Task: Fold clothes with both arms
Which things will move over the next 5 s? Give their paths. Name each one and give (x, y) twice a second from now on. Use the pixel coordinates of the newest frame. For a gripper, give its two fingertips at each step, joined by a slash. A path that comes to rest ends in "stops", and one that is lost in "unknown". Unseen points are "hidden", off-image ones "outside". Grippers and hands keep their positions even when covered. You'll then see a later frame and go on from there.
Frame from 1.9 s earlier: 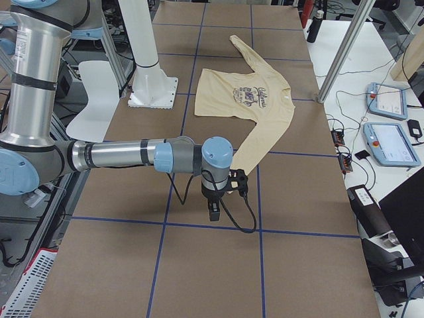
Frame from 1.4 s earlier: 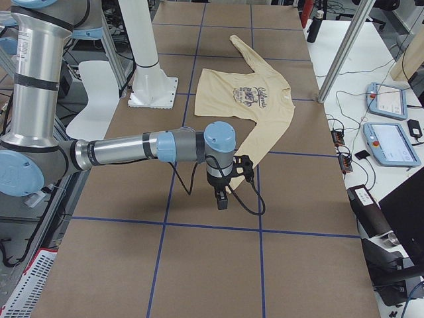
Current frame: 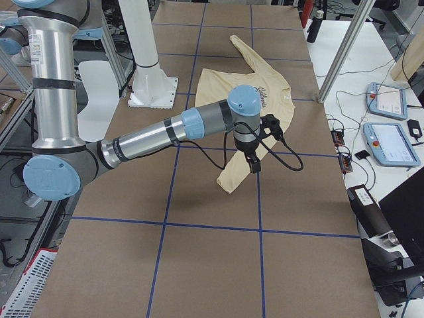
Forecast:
robot's right gripper: (243, 150)/(253, 170) (249, 149)/(256, 168) (246, 159)/(248, 177) (242, 170)/(243, 188) (236, 180)/(237, 193) (229, 185)/(230, 195) (228, 184)/(229, 193) (230, 184)/(231, 192) (231, 186)/(232, 194) stops

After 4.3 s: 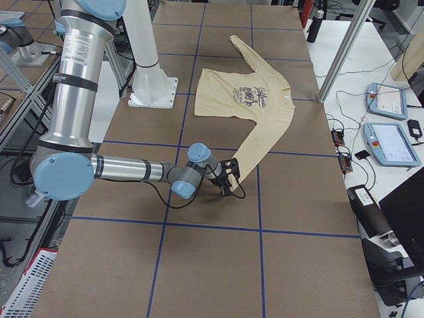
yellow long-sleeved shirt: (250, 106) (250, 106) (250, 105) (250, 101) (249, 98) (248, 95) (246, 92) stops
robot's left gripper: outside outside outside outside outside outside outside outside outside outside (247, 8)/(240, 14)
robot's right gripper: (230, 186)/(231, 194) (230, 187)/(231, 194) (231, 186)/(232, 186) (243, 150)/(243, 151) (261, 100)/(261, 100) (264, 68)/(264, 69) (268, 51)/(268, 51) (268, 41)/(267, 43) (269, 29)/(265, 38) (266, 35)/(262, 45) (260, 66)/(260, 78)

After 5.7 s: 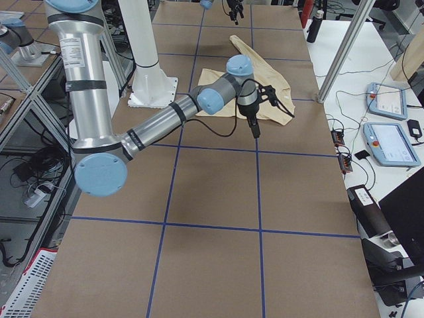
robot's left gripper: (243, 20)/(238, 26) (240, 28)/(235, 34) (237, 33)/(232, 39) (235, 36)/(231, 40) (235, 36)/(231, 40) (233, 38)/(233, 39) (233, 39)/(233, 39) (239, 41)/(239, 41) (251, 47)/(251, 47) (263, 69)/(263, 69) (258, 90)/(258, 90)
robot's right gripper: (251, 121)/(257, 136) (240, 145)/(247, 163) (240, 146)/(246, 164) stops

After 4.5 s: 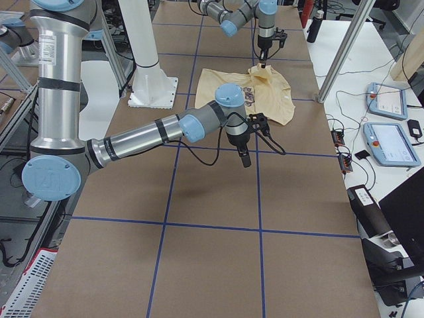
robot's left gripper: (263, 67)/(263, 67) (258, 89)/(258, 89) (253, 94)/(255, 101) (252, 88)/(251, 98) (244, 75)/(241, 83) (231, 57)/(226, 63) (221, 56)/(216, 62) (211, 64)/(207, 68) (207, 68)/(205, 70) stops
robot's right gripper: (241, 148)/(247, 165) (241, 148)/(247, 166) (241, 148)/(247, 166) (244, 137)/(247, 155) (237, 115)/(238, 131) (219, 105)/(217, 119) (204, 98)/(201, 111) stops

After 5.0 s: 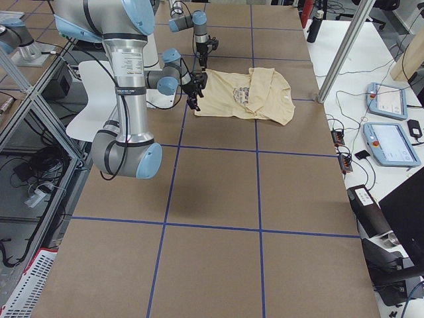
yellow long-sleeved shirt: (244, 95) (244, 95) (244, 95) (244, 95) (244, 95) (244, 95) (245, 95) (245, 94) (242, 93) (236, 93) (229, 92)
robot's left gripper: (206, 69)/(204, 72) (205, 70)/(203, 72) (204, 71)/(203, 72) (203, 71)/(203, 71) (203, 71)/(203, 71) (203, 71)/(203, 71) (203, 71)/(203, 71) (203, 69)/(203, 69) (193, 51)/(193, 51) (184, 34)/(183, 34) (202, 48)/(202, 48)
robot's right gripper: (202, 98)/(199, 111) (202, 99)/(199, 111) (202, 100)/(199, 112) (200, 103)/(197, 115) (197, 108)/(195, 115) (198, 111)/(197, 116) (198, 113)/(198, 116) (199, 111)/(199, 111) (191, 94)/(191, 94) (181, 81)/(181, 81) (207, 86)/(207, 86)

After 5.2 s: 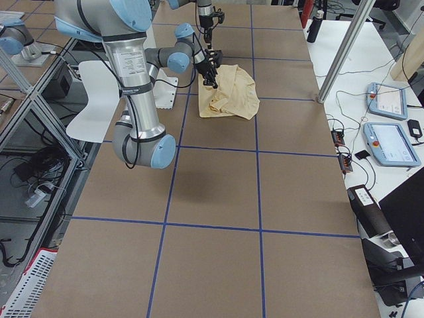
robot's left gripper: (210, 50)/(210, 50) (226, 50)/(226, 50) (233, 58)/(233, 58) (242, 64)/(242, 64) (246, 62)/(246, 62) (247, 59)/(246, 63) (240, 52)/(237, 59) (224, 60)/(221, 65) (214, 68)/(212, 72) (211, 70)/(209, 73) (211, 71)/(209, 74)
robot's right gripper: (216, 88)/(216, 88) (232, 91)/(232, 91) (241, 96)/(241, 97) (251, 102)/(251, 102) (255, 104)/(255, 104) (257, 101)/(256, 107) (253, 98)/(253, 110) (249, 108)/(250, 121) stops

